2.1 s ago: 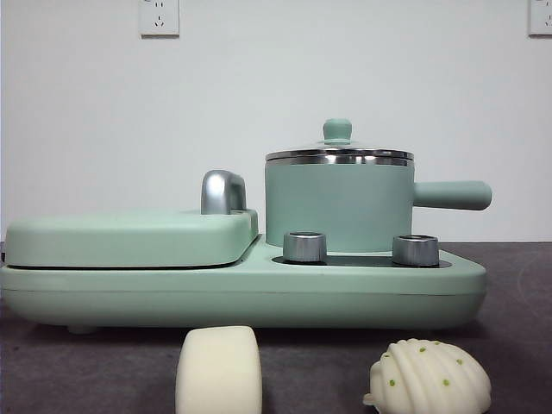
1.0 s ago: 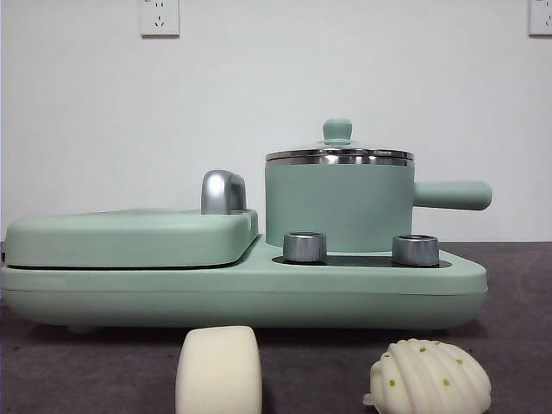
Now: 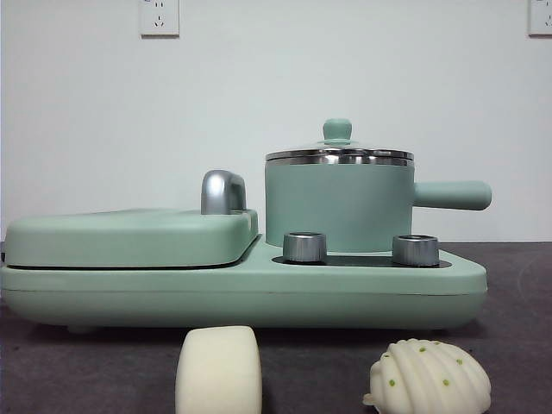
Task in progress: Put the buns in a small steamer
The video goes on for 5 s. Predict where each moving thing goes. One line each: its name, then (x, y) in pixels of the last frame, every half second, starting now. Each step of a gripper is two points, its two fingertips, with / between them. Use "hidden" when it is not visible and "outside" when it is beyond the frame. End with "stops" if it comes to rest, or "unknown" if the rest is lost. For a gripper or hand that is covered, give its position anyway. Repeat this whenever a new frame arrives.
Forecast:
glass lid with green knob: (339, 145) (339, 145) (339, 145) (339, 145) (339, 145) (339, 145) (339, 145) (340, 145) (336, 117) (300, 89) (227, 90)
left gripper: outside (132, 3)/(169, 0) (186, 37)/(231, 0) (232, 65)/(290, 15) (277, 108)/(342, 71) (307, 132)/(361, 111) (320, 138)/(355, 125) (324, 139)/(350, 132) (320, 107)/(345, 100) (286, 75)/(309, 69) (215, 78)/(237, 73)

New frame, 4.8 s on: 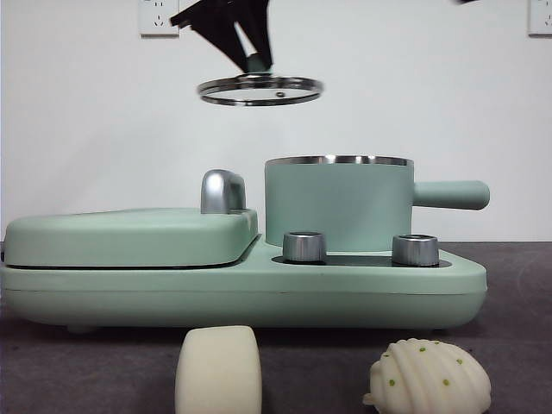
glass lid with green knob: (260, 85) (189, 97) (172, 97) (171, 98) (170, 98) (170, 98) (172, 98) (180, 97) (185, 96) stops
plain white rectangular bun: (219, 374) (219, 374) (221, 367) (262, 182) (317, 110) hidden hidden hidden hidden hidden hidden
twisted bun with green specks: (429, 380) (429, 380) (429, 380) (429, 380) (429, 380) (429, 380) (429, 380) (429, 380) (429, 380) (429, 380) (409, 251)
left gripper: (247, 72)/(269, 67) (177, 85)/(199, 80) (161, 85)/(183, 83) (160, 85)/(182, 83) (160, 85)/(180, 84) (160, 85)/(180, 84) (162, 85)/(183, 83) (170, 84)/(191, 81) (175, 83)/(197, 80) stops
right gripper: (362, 0)/(459, 2) (152, 144)/(298, 213) (149, 382)/(270, 365) (238, 184)/(286, 171) (304, 128)/(333, 124) (298, 176)/(331, 177) (299, 144)/(354, 155) (380, 94)/(440, 125) (407, 207)/(485, 224) (392, 370)/(473, 351) (387, 264)/(438, 248)

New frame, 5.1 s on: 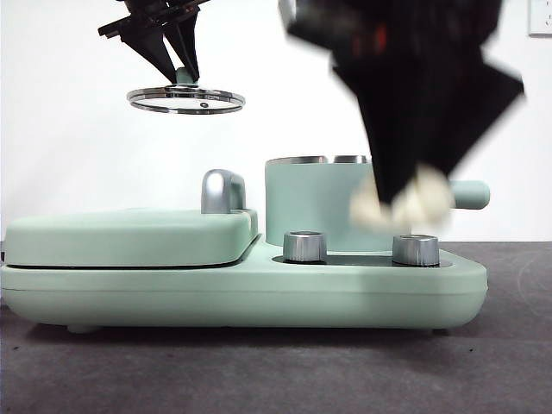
glass lid with green knob: (185, 96) (185, 96) (185, 96) (186, 96) (197, 95) (248, 88) (323, 77) (344, 102) (345, 140) (342, 140) (341, 146)
twisted bun with green specks: (401, 198) (355, 122) hidden hidden hidden hidden hidden hidden hidden hidden hidden
left gripper: (175, 83)/(197, 80) (175, 83)/(197, 80) (175, 83)/(197, 80) (176, 83)/(198, 80) (186, 83)/(208, 79) (234, 73)/(258, 69) (304, 57)/(333, 53) (326, 84)/(355, 81) (329, 131)/(356, 126) (327, 131)/(354, 126) (324, 136)/(351, 129)
right gripper: (386, 204)/(425, 191) (346, 126)/(369, 119) (348, 180)/(372, 176) (338, 154)/(385, 155) (353, 46)/(403, 59) outside outside outside outside outside outside

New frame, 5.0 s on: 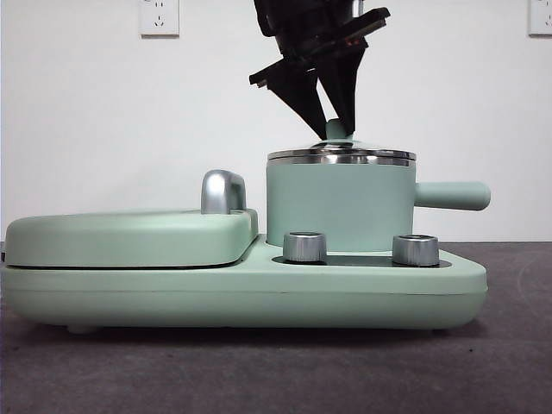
left gripper: (325, 140)/(351, 134) (289, 54)/(355, 16) outside outside outside outside outside outside outside outside outside

